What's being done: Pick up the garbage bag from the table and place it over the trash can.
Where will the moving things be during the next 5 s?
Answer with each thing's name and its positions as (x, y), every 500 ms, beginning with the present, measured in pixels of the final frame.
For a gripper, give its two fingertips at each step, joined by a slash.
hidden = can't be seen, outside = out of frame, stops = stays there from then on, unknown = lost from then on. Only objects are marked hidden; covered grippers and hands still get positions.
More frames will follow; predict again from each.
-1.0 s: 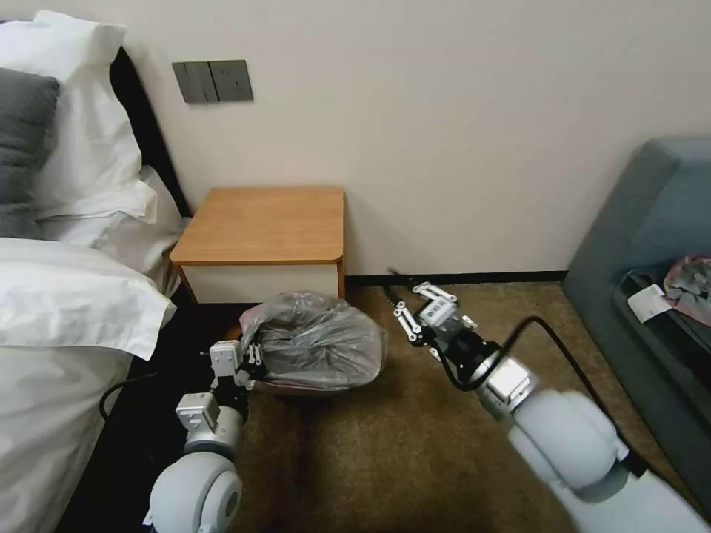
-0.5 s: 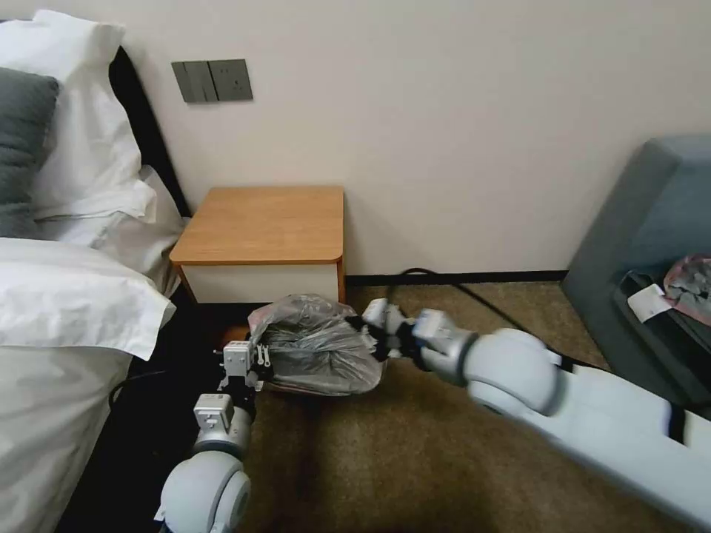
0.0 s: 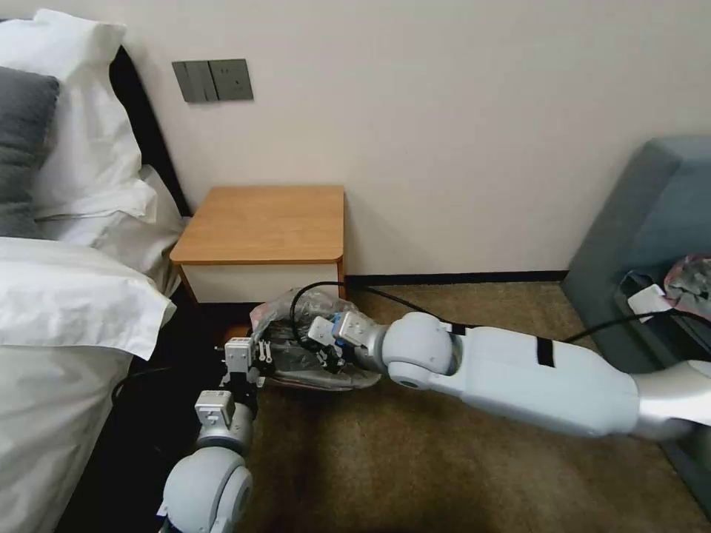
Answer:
gray plastic garbage bag: (315, 340) (328, 343) (331, 343) (328, 343) (323, 343) (322, 349) (332, 361) (341, 373) (341, 379) stops
beige trash can: (318, 349) (331, 348) (334, 346) (330, 347) (324, 350) (323, 356) (332, 373) (339, 389) (340, 394) stops
robot's left gripper: (261, 321)/(266, 321) (271, 319)/(276, 319) (276, 310)/(282, 310) (270, 312)/(275, 313) (258, 321)/(263, 320) (256, 328)/(261, 327) (267, 342)/(271, 341) (278, 368)/(282, 367) (278, 368)/(282, 367) (270, 380)/(292, 374) (262, 381)/(292, 372)
robot's right gripper: (309, 343)/(309, 343) (311, 348)/(311, 348) (315, 349)/(315, 349) (309, 346)/(308, 346) (303, 346)/(303, 347) (328, 328)/(328, 328) (369, 312)/(369, 312) (420, 287)/(407, 295) (485, 302)/(444, 312) (475, 320)/(428, 327) (470, 320)/(423, 328)

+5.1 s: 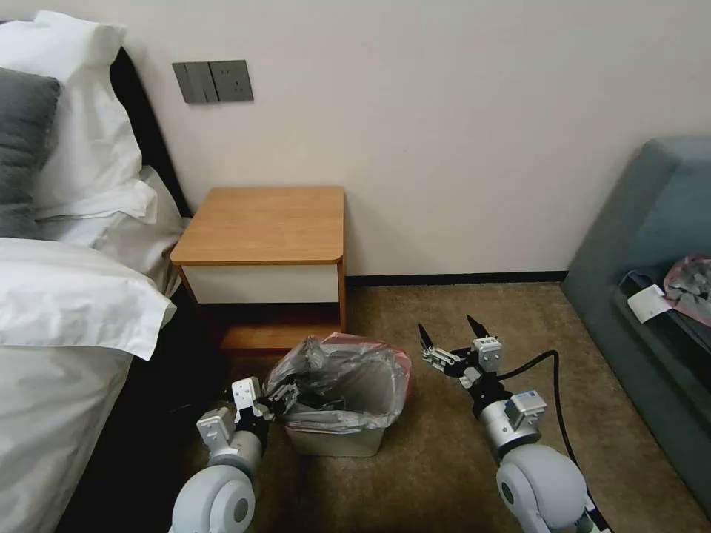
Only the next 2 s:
robot's left gripper: (261, 383)/(294, 372) (257, 380)/(300, 369) (235, 344)/(281, 344) stops
robot's right gripper: (469, 319)/(422, 327) (467, 317)/(420, 325) (470, 340)/(419, 344) stops

